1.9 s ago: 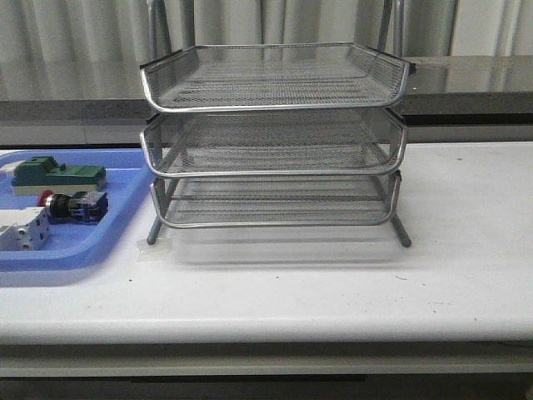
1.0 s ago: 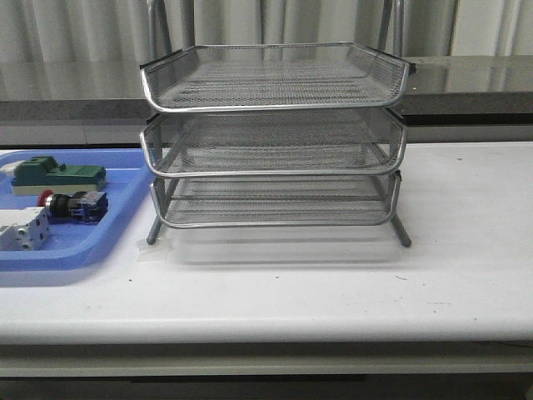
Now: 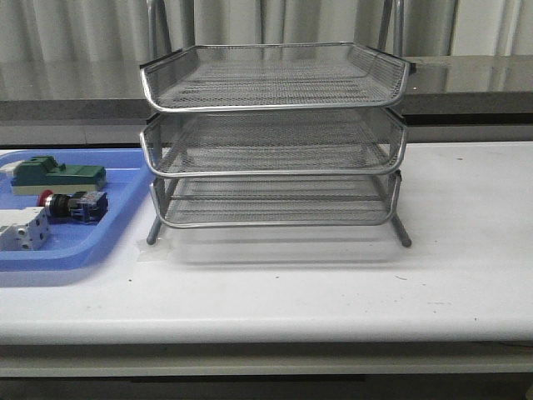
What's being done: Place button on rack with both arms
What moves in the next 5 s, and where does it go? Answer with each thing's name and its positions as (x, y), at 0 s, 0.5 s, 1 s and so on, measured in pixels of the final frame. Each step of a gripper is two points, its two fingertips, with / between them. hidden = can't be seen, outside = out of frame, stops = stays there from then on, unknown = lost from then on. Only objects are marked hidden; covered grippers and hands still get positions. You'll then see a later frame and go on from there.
silver mesh rack tray: (273, 143) (273, 143) (273, 143) (273, 143) (273, 143) (273, 143) (270, 158) (271, 173) (272, 180) stops
robot's right gripper: outside outside (445, 111)/(468, 142) (395, 153)/(413, 181) (363, 157)/(380, 184) (351, 171)/(362, 190) (352, 206)/(365, 227) (370, 239)/(387, 263) (351, 266)/(399, 311) (487, 291)/outside outside

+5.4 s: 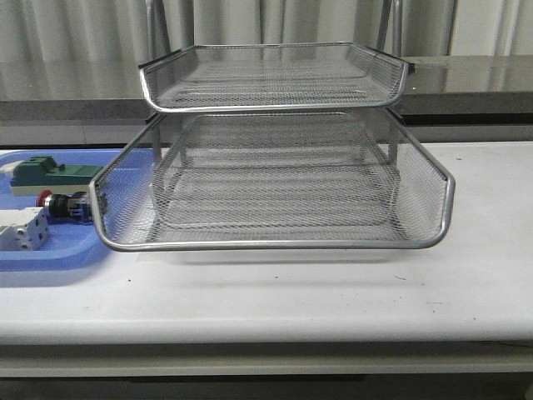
robot's left gripper: outside outside outside outside outside outside outside outside outside/(20, 73) (52, 129)/(61, 151) (71, 175)/(74, 197)

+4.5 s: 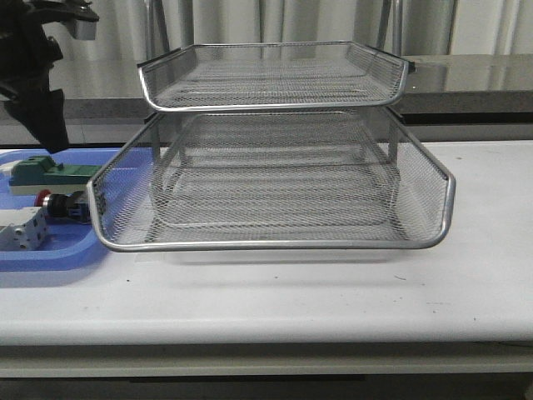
red-capped push button: (72, 207) (72, 207) (72, 207) (71, 207) (70, 170) (50, 66) hidden hidden (235, 118) (261, 169) (271, 188)
robot's left gripper: (52, 129)/(61, 151) (71, 175)/(74, 197) (85, 195)/(87, 218) (88, 210)/(90, 229) (87, 180)/(88, 190) (65, 60)/(73, 70) outside (167, 31)/(172, 39) (280, 143)/(291, 158) (278, 149)/(297, 178) (268, 93)/(293, 113)

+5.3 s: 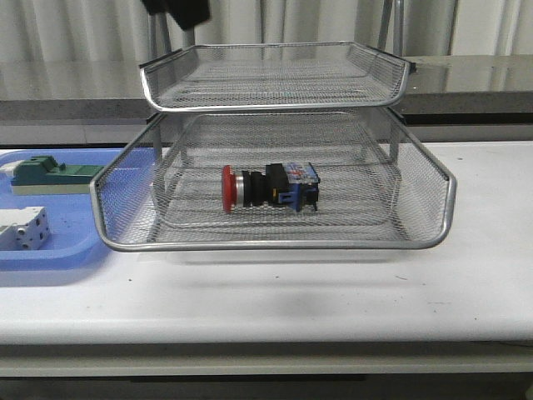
red-capped push button: (271, 188) (271, 188) (271, 188) (271, 188) (271, 188) (271, 188) (271, 188) (271, 188) (271, 188) (271, 178) (273, 153)
silver mesh rack tray: (272, 180) (272, 180) (272, 180) (272, 180) (272, 180) (272, 180) (272, 180) (272, 180) (272, 180) (273, 172) (274, 153)
robot's left gripper: (161, 1)/(183, 15) outside outside outside outside outside stops
robot's right gripper: outside outside outside outside outside outside outside outside (434, 268)/(434, 268) (317, 317)/(317, 317) (287, 247)/(287, 247)

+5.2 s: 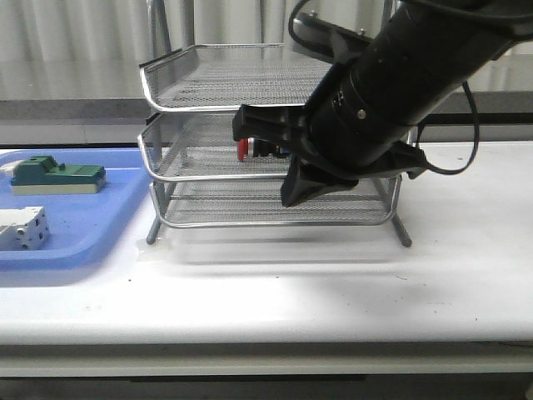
robot's right gripper: (283, 201)/(283, 201) (292, 189)/(292, 189) (521, 61)/(521, 61) outside outside outside outside outside stops

